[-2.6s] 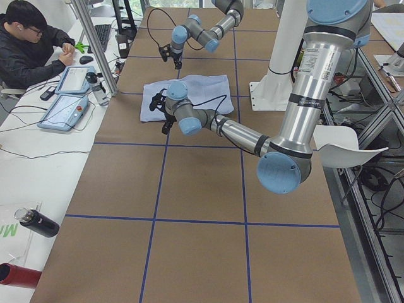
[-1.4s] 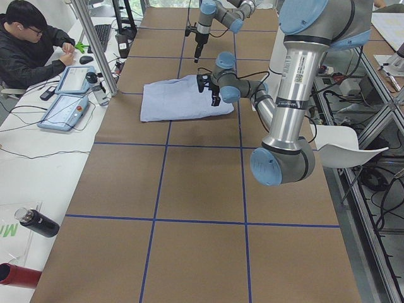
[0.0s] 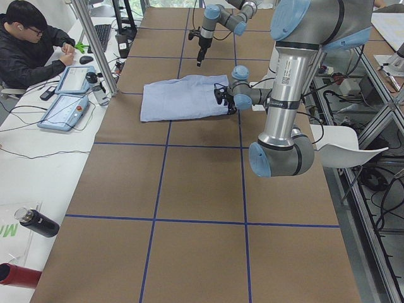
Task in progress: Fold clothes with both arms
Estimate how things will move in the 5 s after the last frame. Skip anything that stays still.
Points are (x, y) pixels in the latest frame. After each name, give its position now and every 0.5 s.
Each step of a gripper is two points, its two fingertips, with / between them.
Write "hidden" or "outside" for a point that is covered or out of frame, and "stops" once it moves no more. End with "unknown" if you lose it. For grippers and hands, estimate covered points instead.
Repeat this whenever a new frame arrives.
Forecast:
robot's right gripper: (199, 66)/(202, 60) (199, 66)/(202, 60) (200, 68)/(205, 62) (204, 74)/(212, 69) (210, 83)/(220, 78) (213, 86)/(223, 81) (216, 86)/(225, 81) (215, 88)/(225, 83) (215, 88)/(223, 85) (218, 88)/(219, 88) (216, 86)/(216, 86)

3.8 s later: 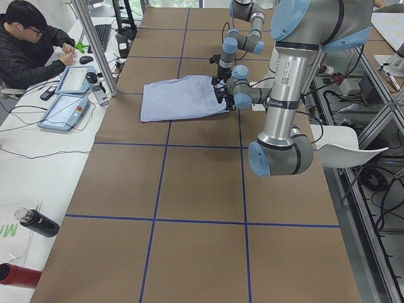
light blue shirt: (186, 98) (186, 98) (187, 98) (187, 98) (195, 97) (202, 95) (205, 95) (203, 95) (200, 96) (198, 95) (195, 94)
robot's left gripper: (227, 109)/(227, 109) (227, 109)/(227, 109) (227, 108)/(227, 108) (230, 100)/(230, 100) (240, 82)/(240, 81) (241, 76)/(241, 75) (221, 77)/(221, 77) (205, 88)/(205, 88) (196, 94)/(196, 94) (189, 94)/(189, 94) (184, 98)/(184, 90)
robot's right gripper: (215, 88)/(224, 84) (217, 88)/(221, 87) (217, 87)/(218, 87) (217, 79)/(217, 79) (232, 62)/(233, 62) (237, 58)/(237, 58) (225, 61)/(225, 61) (211, 67)/(211, 67) (197, 72)/(197, 72) (187, 72)/(187, 71) (181, 73)/(184, 71)

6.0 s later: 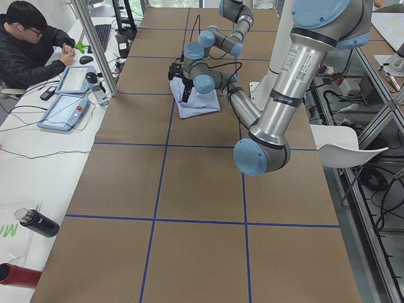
robot's left gripper: (185, 102)/(190, 88) (179, 107)/(185, 93) (177, 107)/(184, 93) (177, 106)/(184, 92) (176, 113)/(183, 99) (168, 133)/(178, 120) (166, 152)/(178, 138) (170, 174)/(179, 157) (175, 193)/(183, 172) (187, 202)/(193, 180) (194, 205)/(198, 183)
robot's right gripper: (189, 87)/(195, 79) (187, 97)/(191, 87) (180, 102)/(182, 91) (166, 98)/(169, 88) (168, 86)/(172, 77) (181, 47)/(181, 39) (195, 13)/(192, 6) (209, 0)/outside (211, 1)/outside stops

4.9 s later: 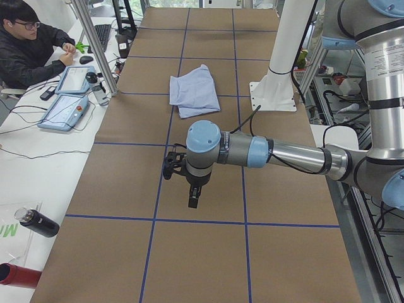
robot's left gripper: (193, 204)/(197, 182) (198, 211)/(202, 188) (199, 213)/(202, 190) (199, 212)/(202, 189) (199, 212)/(202, 189) (202, 213)/(204, 190) (203, 214)/(206, 191) (203, 213)/(206, 190) stops

